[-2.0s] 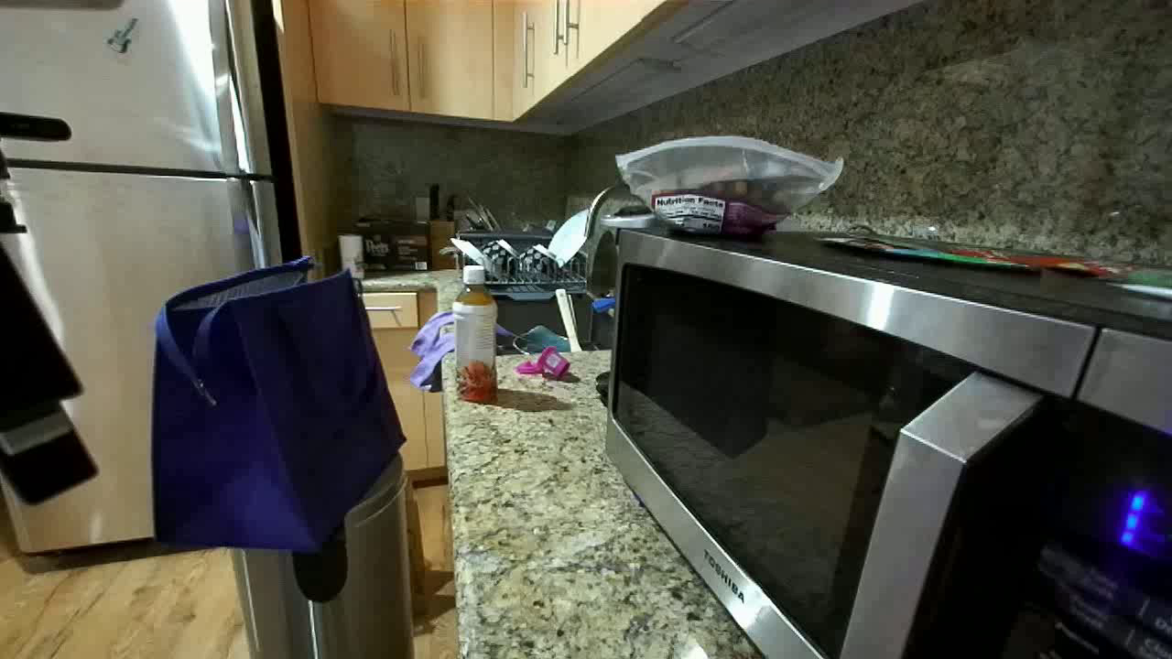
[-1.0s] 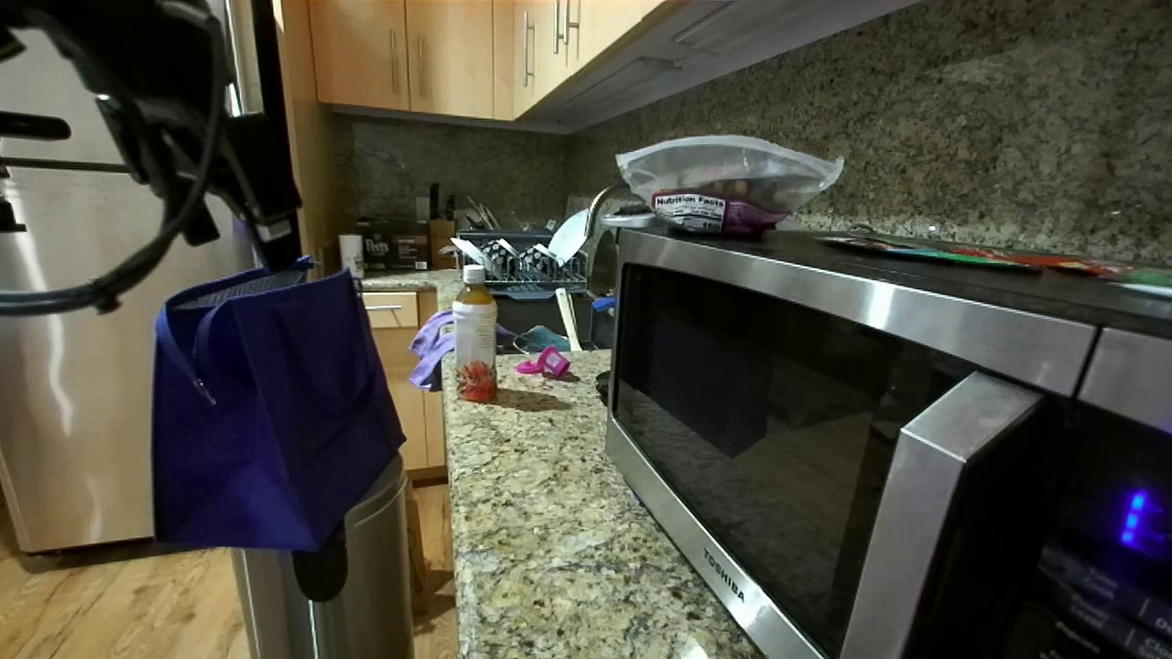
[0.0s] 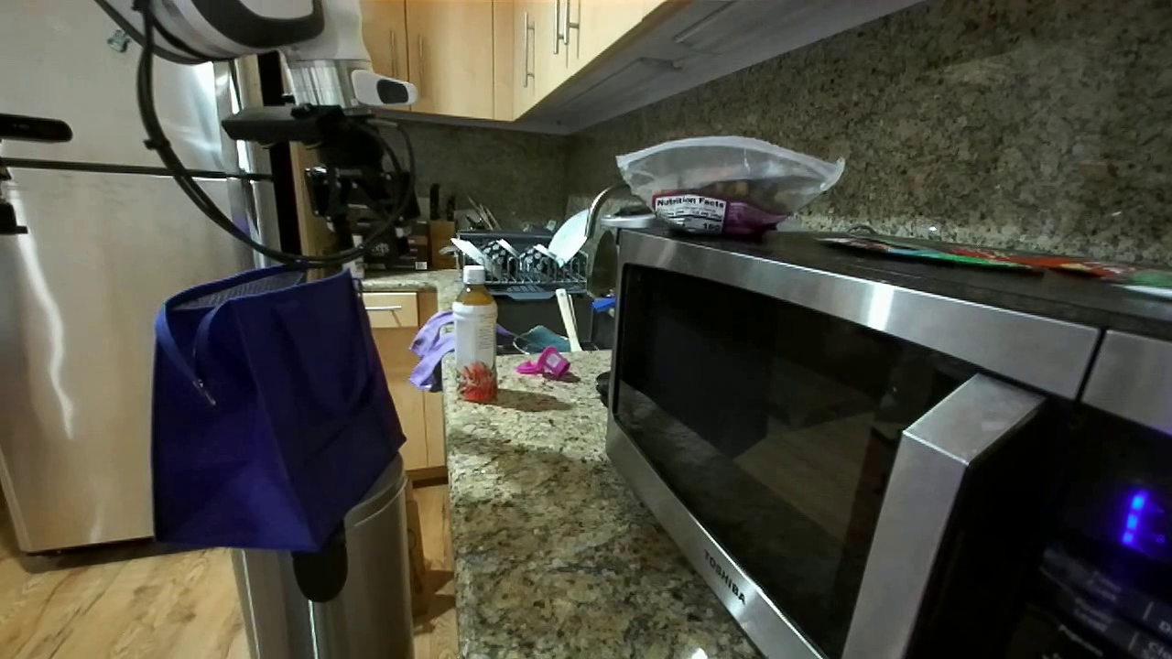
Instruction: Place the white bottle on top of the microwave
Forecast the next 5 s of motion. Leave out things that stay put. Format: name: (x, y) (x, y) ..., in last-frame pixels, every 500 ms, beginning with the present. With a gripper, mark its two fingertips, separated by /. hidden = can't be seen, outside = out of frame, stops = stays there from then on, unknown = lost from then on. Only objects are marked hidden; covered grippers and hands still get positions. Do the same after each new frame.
white tea bottle with red floral label: (474, 339) (474, 339) (474, 339) (474, 339) (474, 339) (474, 339) (474, 339) (477, 334) (493, 298) (507, 250) (505, 242)
gripper: (401, 255)/(351, 250) (406, 251)/(356, 246) (436, 240)/(389, 237) (470, 254)/(424, 253) (494, 261)/(449, 261) (499, 272)/(454, 271) (488, 281)/(463, 281) (482, 282)/(465, 281) (503, 240)/(487, 240) (502, 186)/(487, 187) (496, 195)/(481, 196)

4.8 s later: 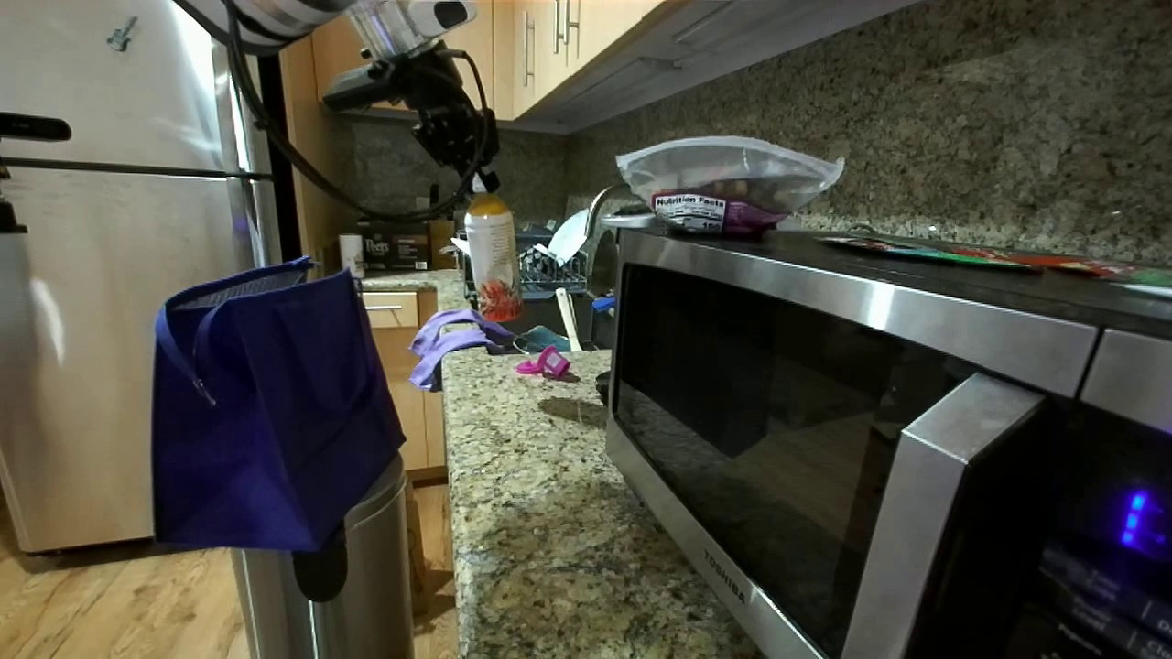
white tea bottle with red floral label: (491, 253) (526, 226) (562, 180) (593, 147) (612, 144) (662, 84) (711, 62) (760, 41) (839, 16) (929, 25) (987, 83)
gripper: (494, 190)/(478, 191) (527, 156)/(513, 159) (588, 63)/(576, 69) (604, 56)/(593, 61) (631, 58)/(622, 63) outside outside outside outside outside outside

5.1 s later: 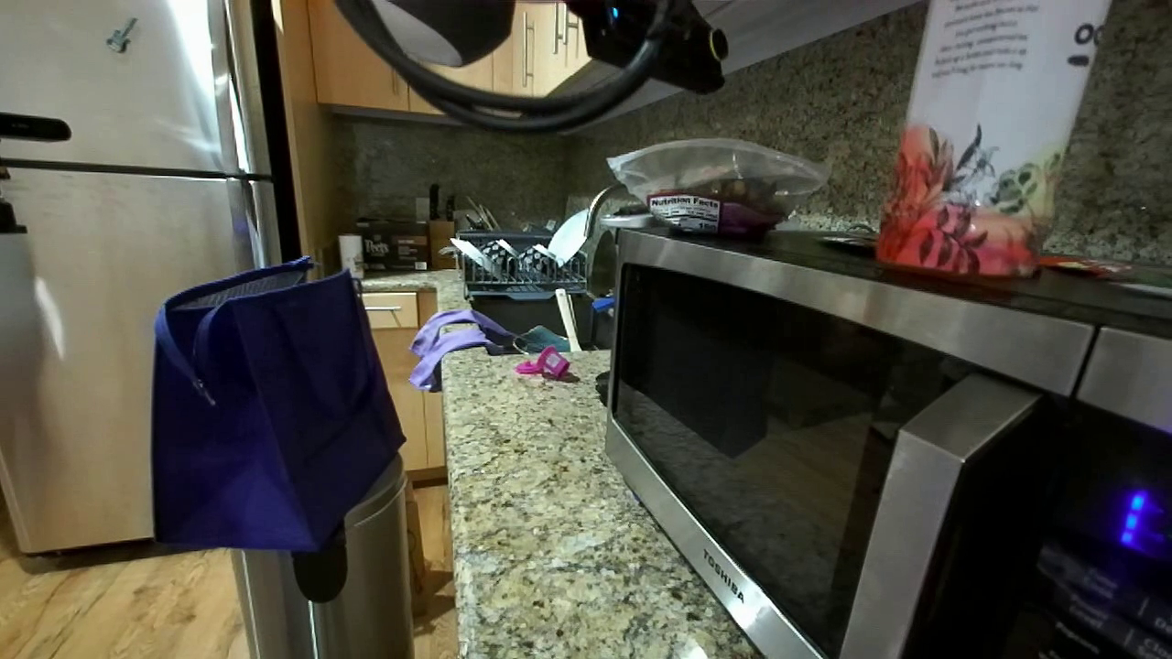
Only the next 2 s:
white tea bottle with red floral label: (994, 92) (1005, 94) (962, 88) (905, 89) (938, 92)

